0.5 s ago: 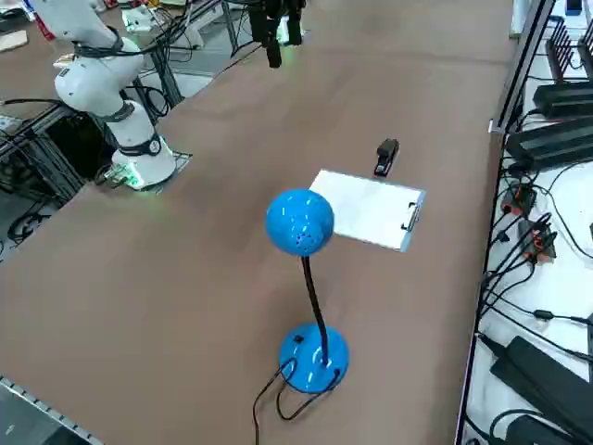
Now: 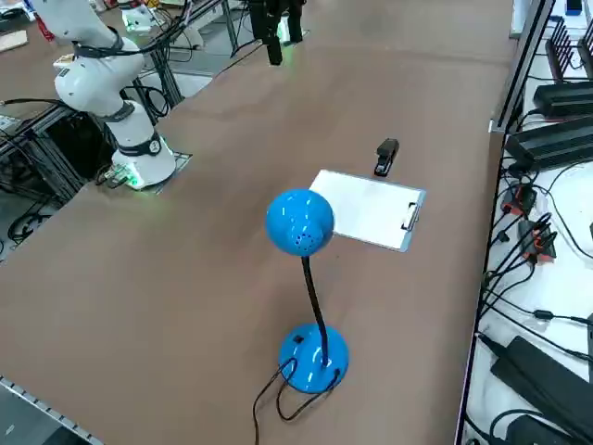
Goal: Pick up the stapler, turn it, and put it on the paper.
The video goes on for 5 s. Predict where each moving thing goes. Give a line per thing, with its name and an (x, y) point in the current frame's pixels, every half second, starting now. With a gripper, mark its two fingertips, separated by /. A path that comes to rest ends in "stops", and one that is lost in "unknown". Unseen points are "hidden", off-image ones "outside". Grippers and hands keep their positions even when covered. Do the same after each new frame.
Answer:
gripper: (276, 63)/(297, 42) (283, 63)/(305, 42) (300, 70)/(324, 50) (326, 80)/(354, 64) (345, 94)/(376, 84) (358, 113)/(390, 112) (369, 125)/(400, 129) (370, 136)/(399, 142) (373, 141)/(402, 146) (372, 148)/(401, 152) (378, 150)/(396, 153)

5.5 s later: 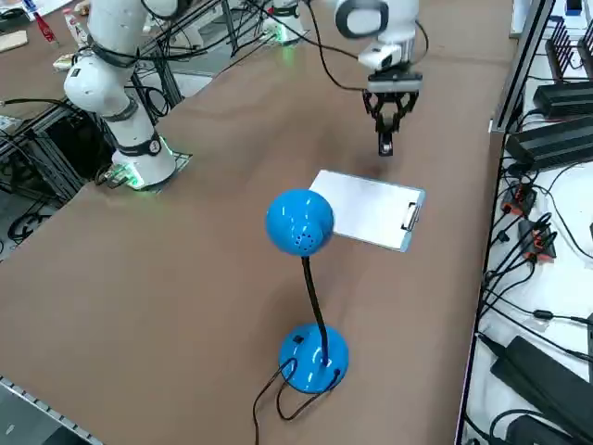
black stapler: (385, 135) (369, 146) (353, 156) (350, 172) (351, 184) (352, 191) (351, 193) stops
gripper: (380, 131)/(394, 130) (364, 128)/(377, 125) (351, 149)/(359, 141) (351, 174)/(357, 164) (355, 182)/(359, 172) (352, 193)/(356, 182) (351, 195)/(355, 185) (352, 196)/(356, 184) (360, 182)/(368, 158) (352, 129)/(361, 105) (321, 83)/(333, 59)

